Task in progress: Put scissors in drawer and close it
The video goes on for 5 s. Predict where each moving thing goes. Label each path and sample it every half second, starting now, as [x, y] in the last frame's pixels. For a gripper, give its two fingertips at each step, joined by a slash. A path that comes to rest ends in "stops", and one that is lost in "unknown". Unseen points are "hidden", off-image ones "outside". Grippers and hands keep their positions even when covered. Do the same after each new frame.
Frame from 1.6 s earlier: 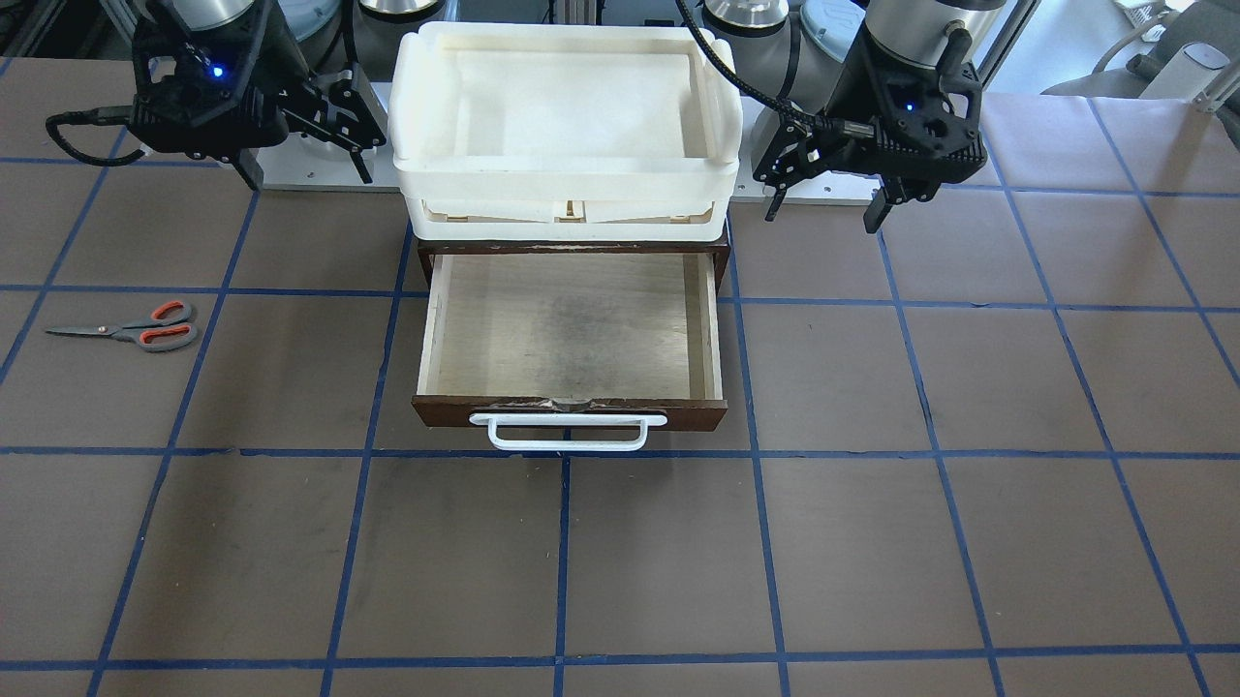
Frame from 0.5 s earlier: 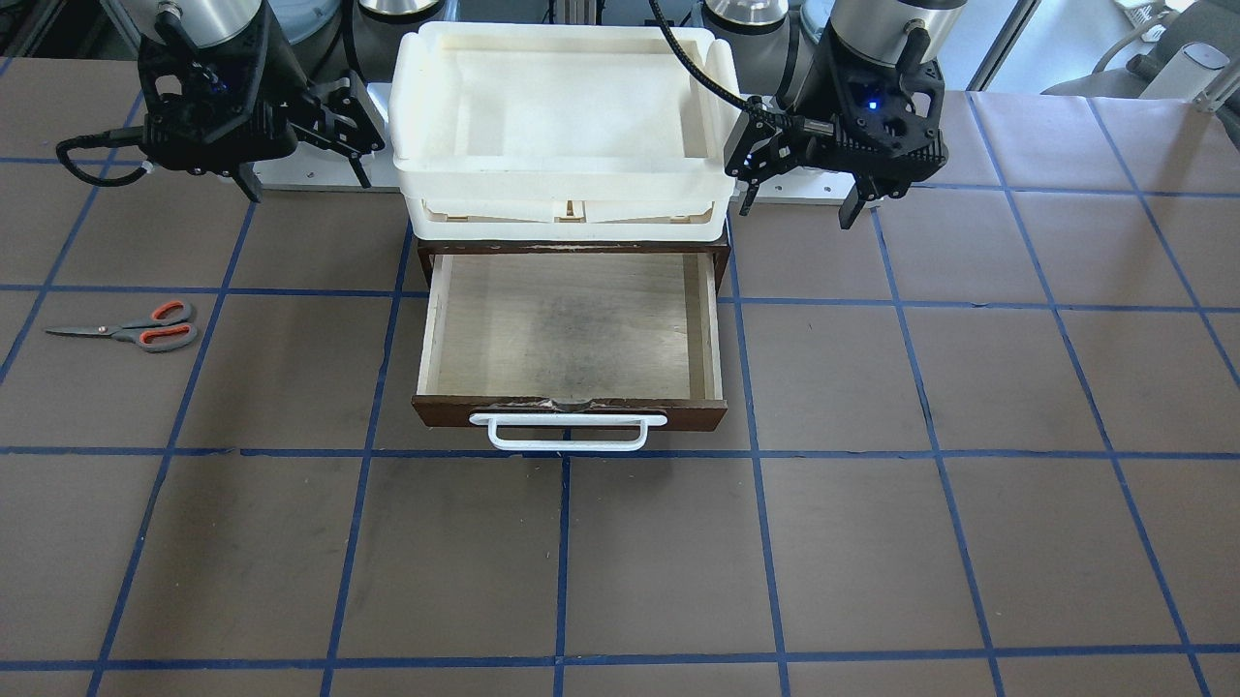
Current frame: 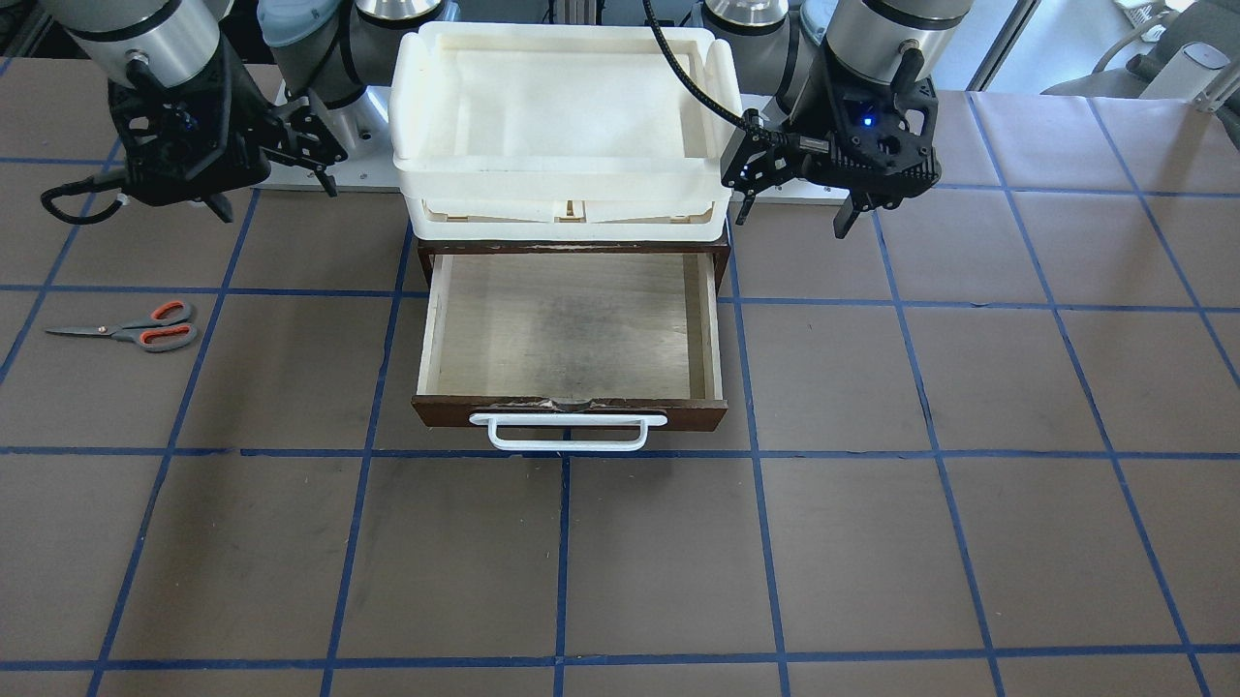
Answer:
scissors with orange and grey handles: [132, 329] [132, 329] [132, 329] [132, 329] [132, 329] [132, 329] [132, 322] [125, 320] [108, 327] [91, 333] [217, 311]
robot's left gripper: [835, 233]/[743, 222] [834, 237]/[743, 226] [837, 243]/[745, 230] [831, 236]/[742, 223] [830, 245]/[742, 231] [832, 247]/[744, 233] [833, 263]/[744, 249] [831, 273]/[743, 259] stops
robot's right gripper: [299, 188]/[206, 216] [202, 192]/[127, 243] [123, 219]/[81, 282] [120, 256]/[98, 314] [126, 279]/[112, 334] [134, 282]/[124, 331] [138, 292]/[132, 325] [132, 299]/[128, 321] [110, 309]/[105, 331] [84, 324]/[78, 350] [169, 301]/[164, 331]

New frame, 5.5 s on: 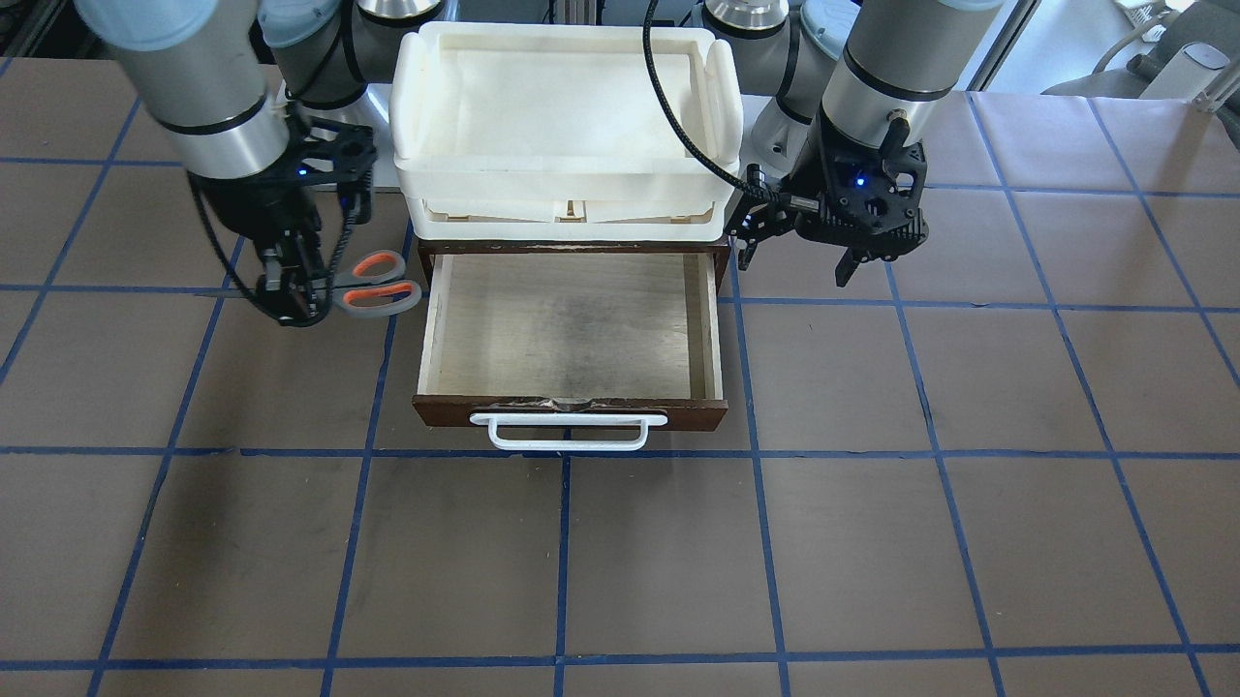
scissors with orange and grey handles: [339, 290] [484, 302] [547, 317] [564, 334] [581, 351] stops
robot's left gripper: [837, 275]/[748, 261] [839, 274]/[749, 260] [857, 275]/[766, 265] [857, 275]/[767, 266] [860, 263]/[772, 255] [864, 262]/[775, 255] [866, 265]/[774, 262] [836, 273]/[743, 275] [807, 281]/[715, 288] [778, 292]/[688, 303] [743, 303]/[654, 318]
robot's right gripper: [341, 279]/[338, 308] [480, 289]/[481, 316] [557, 302]/[559, 329] [574, 315]/[576, 342] [581, 315]/[581, 344] [578, 291]/[577, 355] [506, 283]/[486, 357] [385, 218]/[320, 286] [369, 182]/[269, 222] [368, 170]/[261, 183] [371, 165]/[270, 165]

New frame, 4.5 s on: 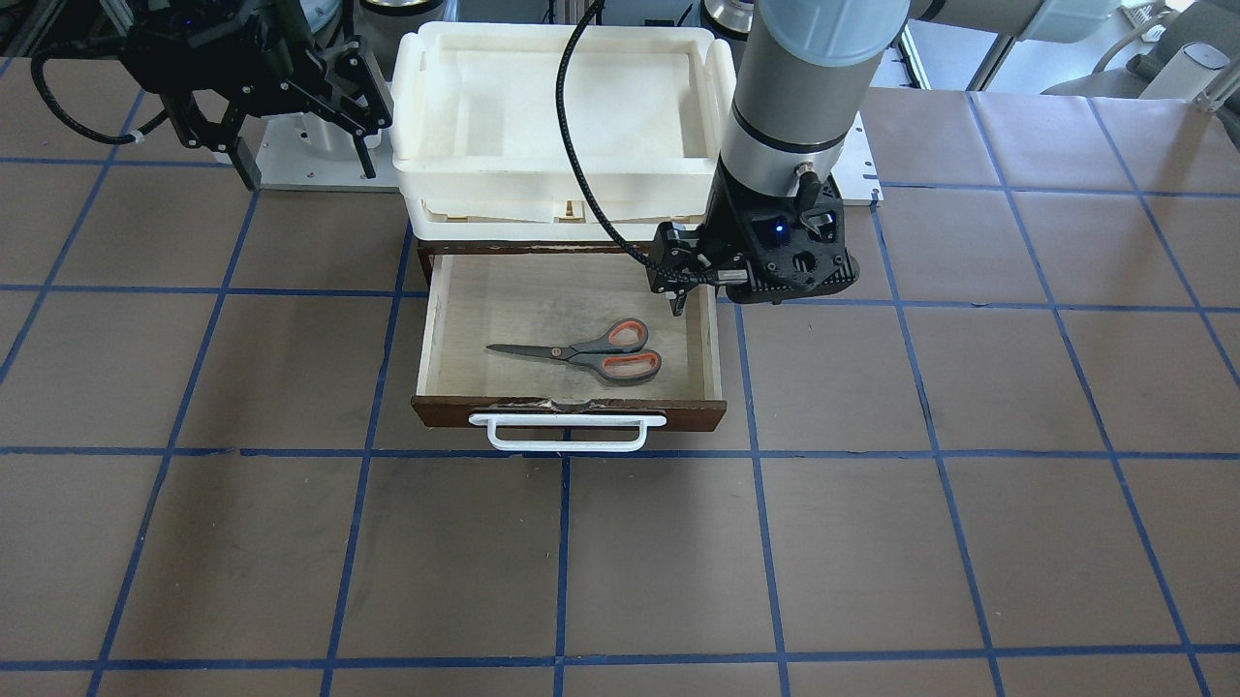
robot's left gripper: [777, 292]/[687, 303] [743, 303]/[654, 318] [720, 307]/[632, 324] [706, 311]/[621, 333] [674, 315]/[595, 346] [647, 315]/[574, 352] [644, 320]/[571, 357] [633, 322]/[563, 360] [634, 310]/[569, 352] stops
robot's right gripper: [368, 171]/[261, 183] [371, 164]/[270, 164] [373, 159]/[272, 161] [375, 160]/[274, 162] [374, 163]/[273, 165] [373, 140]/[273, 141] [369, 68]/[268, 68] [367, 77]/[268, 74] [367, 96]/[269, 93] [357, 126]/[254, 124] [354, 152]/[247, 150]

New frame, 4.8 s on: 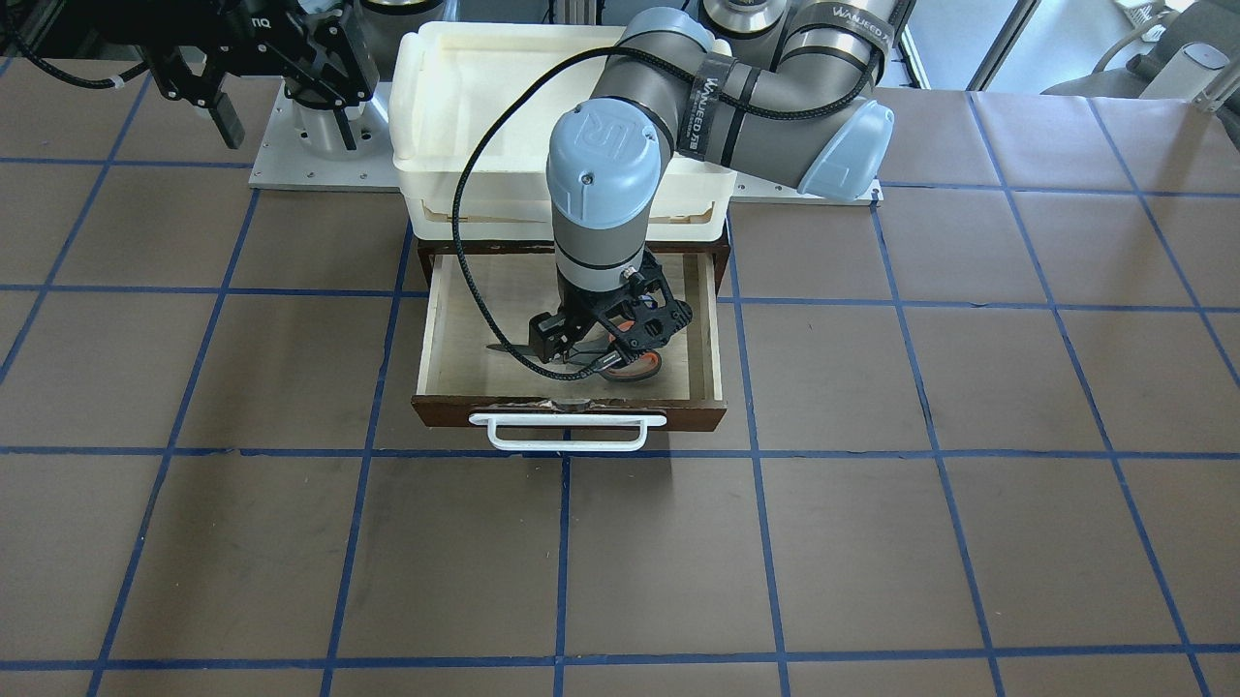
robot's left gripper: [631, 304]/[570, 346] [628, 307]/[569, 350] [626, 309]/[567, 352] [623, 311]/[565, 354] [624, 311]/[555, 349] [624, 366]/[536, 381] [631, 437]/[540, 436] [630, 464]/[543, 460] [629, 441]/[548, 437] [621, 421]/[541, 417] [627, 397]/[547, 394]
robot's right gripper: [351, 141]/[244, 140] [357, 154]/[251, 153] [359, 167]/[254, 166] [358, 174]/[253, 173] [361, 187]/[258, 186] [369, 199]/[270, 197] stops

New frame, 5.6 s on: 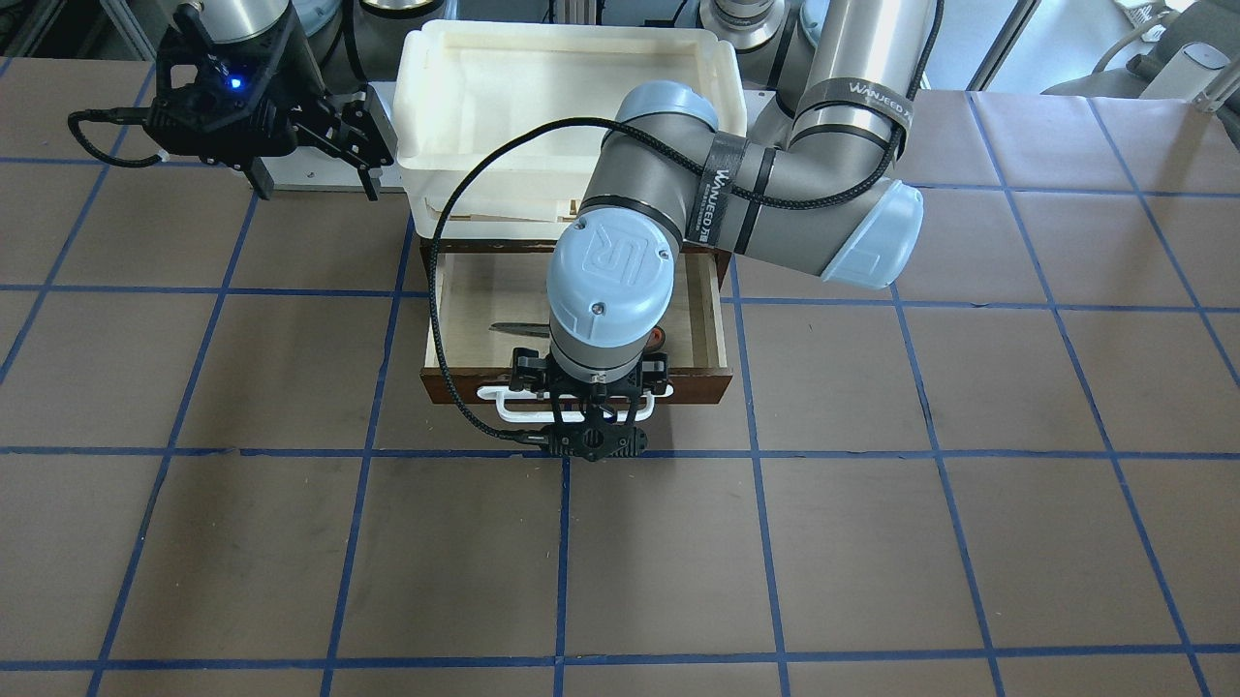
scissors with orange and grey handles: [587, 331] [588, 319] [590, 307] [591, 298] hidden hidden hidden hidden hidden hidden hidden
wooden drawer with white handle: [575, 323] [577, 311] [578, 298] [579, 282] [577, 261] [575, 250] stops
robot's left gripper: [629, 385]/[550, 383] [637, 367]/[558, 366] [644, 343]/[566, 347] [648, 319]/[570, 324] [652, 291]/[575, 297] [654, 265]/[579, 272] [655, 248]/[581, 255] [649, 242]/[576, 249] [651, 241]/[576, 247] [663, 250]/[584, 255] [727, 263]/[636, 262]

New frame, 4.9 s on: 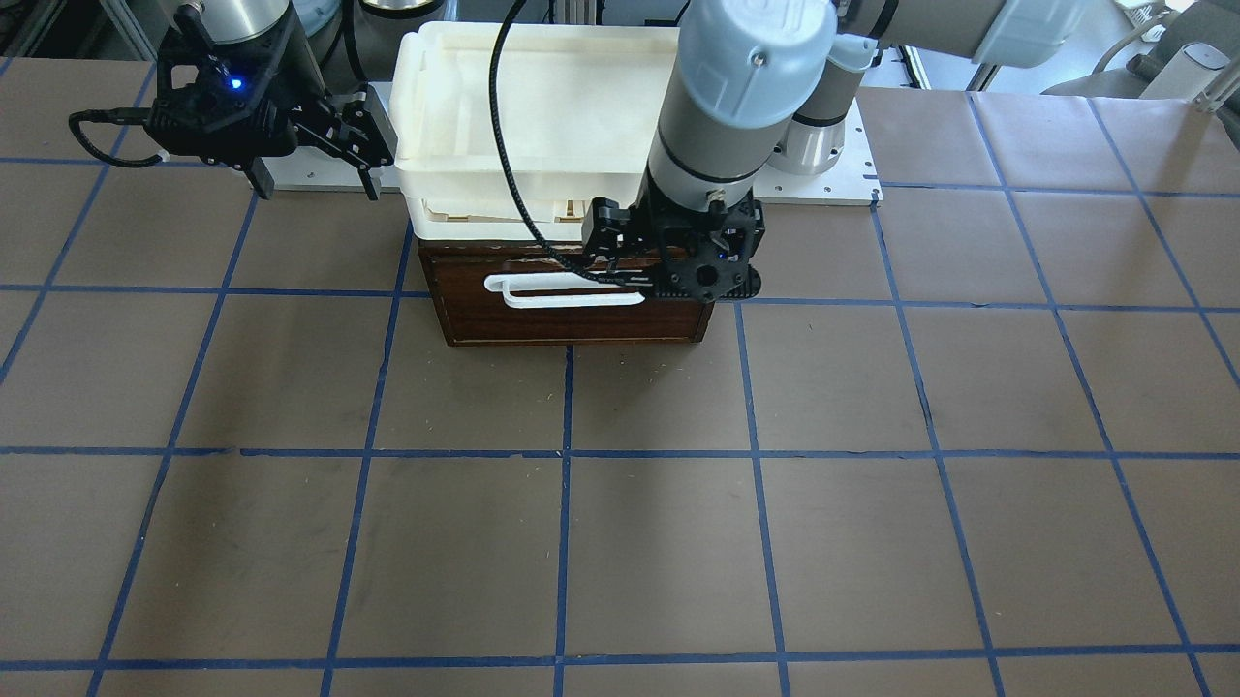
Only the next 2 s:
robot's left gripper: [712, 261]/[623, 261] [807, 253]/[709, 248] [898, 249]/[794, 249] [915, 264]/[813, 265] [921, 260]/[818, 261]

